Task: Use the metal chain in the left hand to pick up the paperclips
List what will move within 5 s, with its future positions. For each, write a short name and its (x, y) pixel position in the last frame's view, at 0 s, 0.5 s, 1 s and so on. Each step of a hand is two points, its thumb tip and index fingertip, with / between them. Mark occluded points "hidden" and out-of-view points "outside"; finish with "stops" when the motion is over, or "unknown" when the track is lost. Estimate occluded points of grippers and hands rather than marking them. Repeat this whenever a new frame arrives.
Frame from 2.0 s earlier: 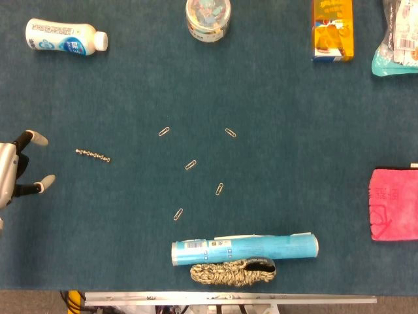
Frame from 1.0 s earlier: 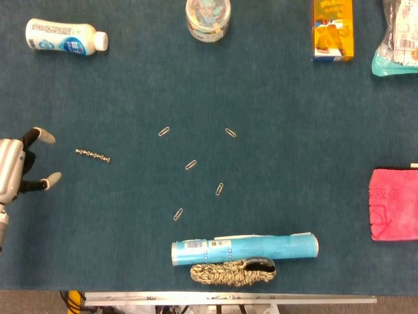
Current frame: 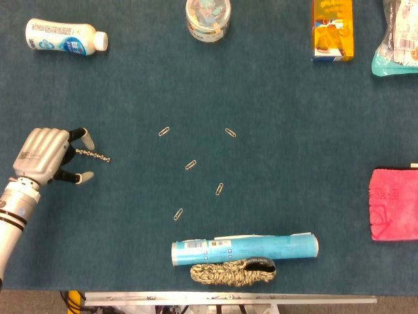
left robot hand: (93, 173)/(92, 149) (92, 166)/(93, 146) (92, 162)/(93, 147) (91, 160)/(92, 146) (89, 159)/(90, 147) (88, 159)/(88, 149) (88, 159)/(87, 150) (88, 157)/(87, 150) (88, 157)/(87, 151) stops

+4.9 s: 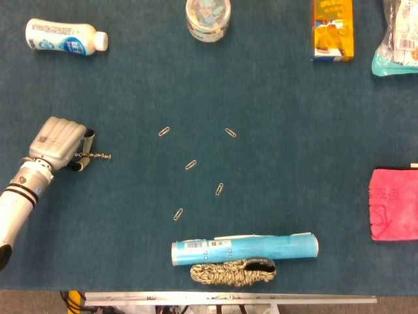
metal bead chain: (93, 156) (88, 152) (92, 150) (108, 137) (125, 130) (137, 129) (147, 131) (152, 133) (155, 136) (170, 153) (178, 162)
silver paperclip: (164, 132) (164, 132) (164, 132) (164, 132) (164, 132) (164, 132) (164, 132) (165, 130) (169, 133) (185, 151) (192, 160)
left robot hand: (88, 158)/(86, 153) (82, 156)/(80, 151) (86, 153)/(83, 148) (101, 140)/(99, 135) (119, 133)/(117, 128) (131, 132)/(129, 127) (141, 134)/(139, 129) (146, 135)/(144, 131) (150, 139)/(148, 133) (165, 156)/(163, 150) (172, 164)/(170, 159)

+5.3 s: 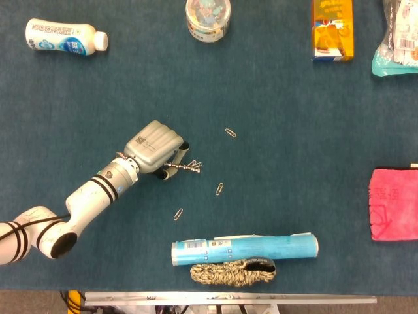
metal bead chain: (182, 167) (184, 172) (189, 188) (189, 202) (183, 205) (181, 200) (192, 189) (205, 186) (208, 188) (194, 179) (155, 158)
silver paperclip: (197, 166) (199, 170) (204, 187) (204, 202) (198, 204) (196, 199) (207, 188) (219, 185) (222, 187) (208, 177) (170, 154)
silver paperclip: (191, 165) (195, 168) (200, 185) (200, 199) (194, 201) (192, 197) (202, 186) (215, 183) (218, 185) (204, 175) (165, 153)
silver paperclip: (178, 214) (178, 214) (178, 214) (178, 214) (178, 211) (181, 203) (192, 191) (204, 189) (208, 190) (194, 181) (156, 161)
silver paperclip: (219, 189) (219, 189) (219, 189) (219, 189) (219, 189) (219, 189) (219, 189) (219, 189) (218, 189) (204, 179) (166, 157)
left robot hand: (176, 169)/(175, 164) (178, 174)/(177, 169) (183, 190)/(182, 184) (183, 203)/(182, 198) (177, 206)/(176, 201) (175, 202)/(174, 197) (186, 191)/(185, 186) (198, 188)/(197, 183) (201, 189)/(200, 184) (187, 181)/(186, 175) (150, 161)/(148, 156)

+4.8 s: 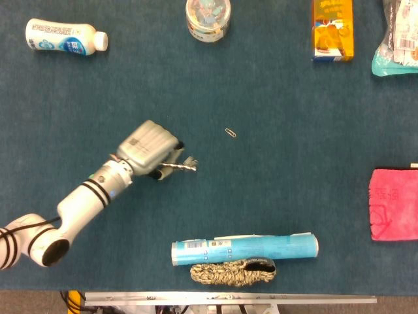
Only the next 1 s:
metal bead chain: (178, 166) (122, 146) (123, 148)
silver paperclip: (193, 164) (135, 139) (135, 141)
silver paperclip: (187, 162) (131, 141) (132, 141)
silver paperclip: (178, 169) (123, 149) (123, 150)
silver paperclip: (187, 166) (134, 143) (135, 145)
left robot hand: (172, 169)/(170, 164) (118, 150)/(115, 145) (108, 155)/(110, 131)

